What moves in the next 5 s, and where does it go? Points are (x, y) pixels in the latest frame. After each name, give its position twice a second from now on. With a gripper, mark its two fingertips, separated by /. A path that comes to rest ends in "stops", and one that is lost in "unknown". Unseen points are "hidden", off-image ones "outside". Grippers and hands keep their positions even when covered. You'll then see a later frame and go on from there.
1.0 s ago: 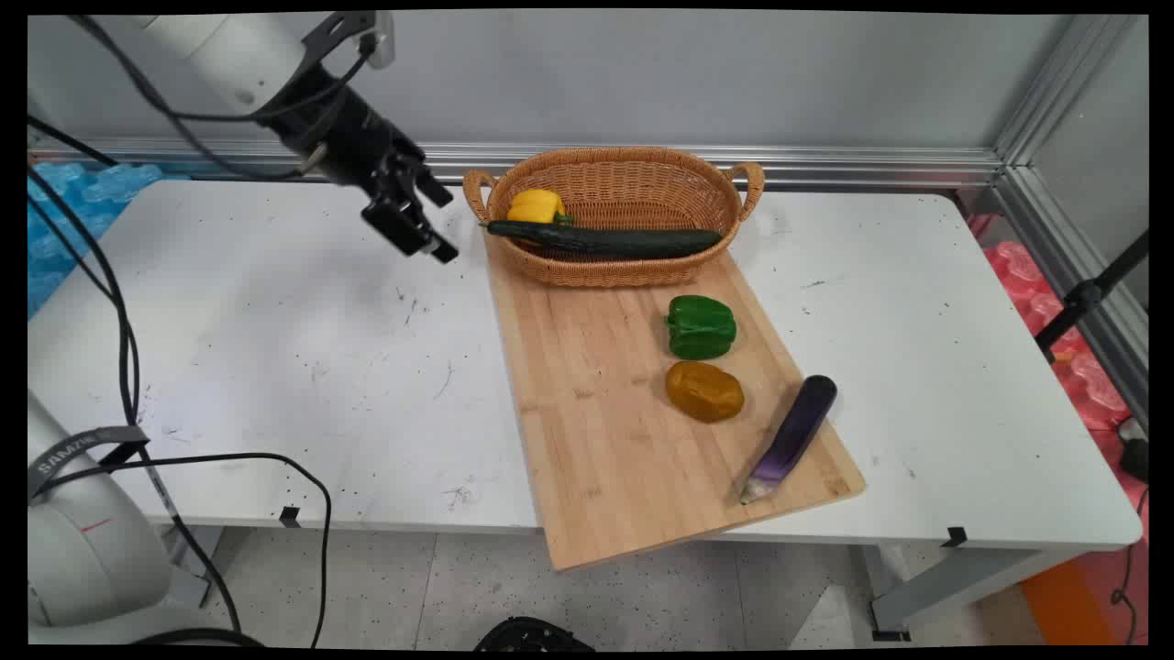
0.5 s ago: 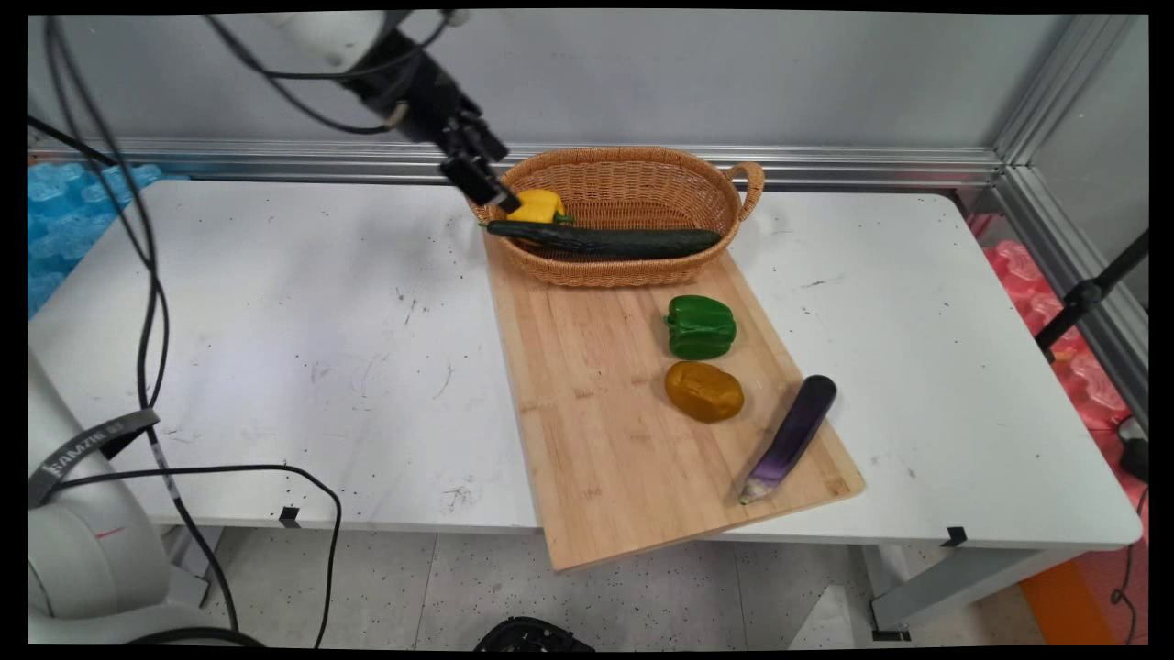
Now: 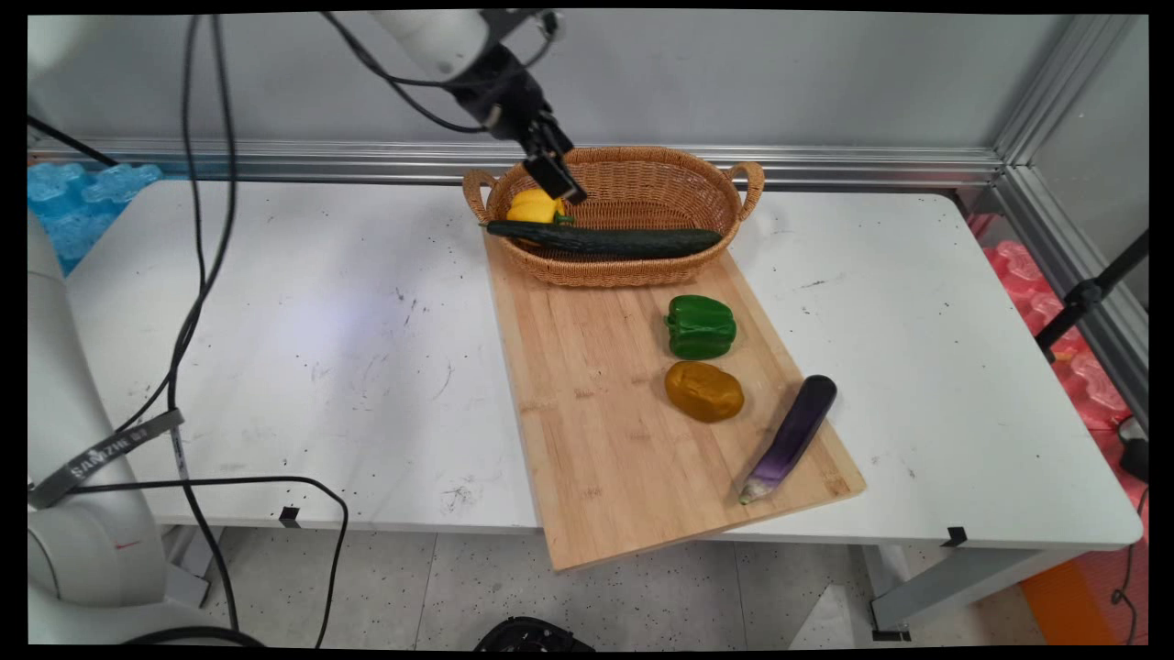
dark green cucumber: (604, 240) (604, 240) (604, 240) (604, 236) (601, 216) (593, 193) (581, 193) (571, 230) (575, 301) (579, 368) (594, 382)
black two-finger gripper: (580, 198)/(567, 150) (608, 224)/(601, 180) (624, 251)/(618, 209) (625, 247)/(621, 224) (622, 229)/(619, 211) (614, 206)/(614, 187) (599, 209)/(604, 185) (582, 249)/(595, 221) (576, 320)/(596, 293) (571, 388)/(599, 360) (577, 407)/(615, 373)

